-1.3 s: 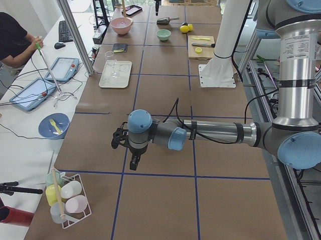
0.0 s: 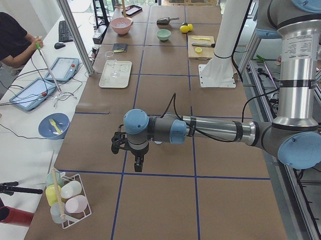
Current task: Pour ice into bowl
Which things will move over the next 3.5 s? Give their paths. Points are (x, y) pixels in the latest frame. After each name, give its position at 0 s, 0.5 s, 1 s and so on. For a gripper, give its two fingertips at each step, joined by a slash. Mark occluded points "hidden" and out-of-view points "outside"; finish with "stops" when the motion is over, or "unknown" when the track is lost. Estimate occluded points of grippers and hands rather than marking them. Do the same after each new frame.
robot's left gripper: (140, 168)/(143, 150) (139, 166)/(142, 149) (136, 164)/(140, 146) (136, 165)/(140, 147) (135, 164)/(139, 146) (134, 162)/(139, 145) (132, 160)/(137, 142) (134, 165)/(139, 147)

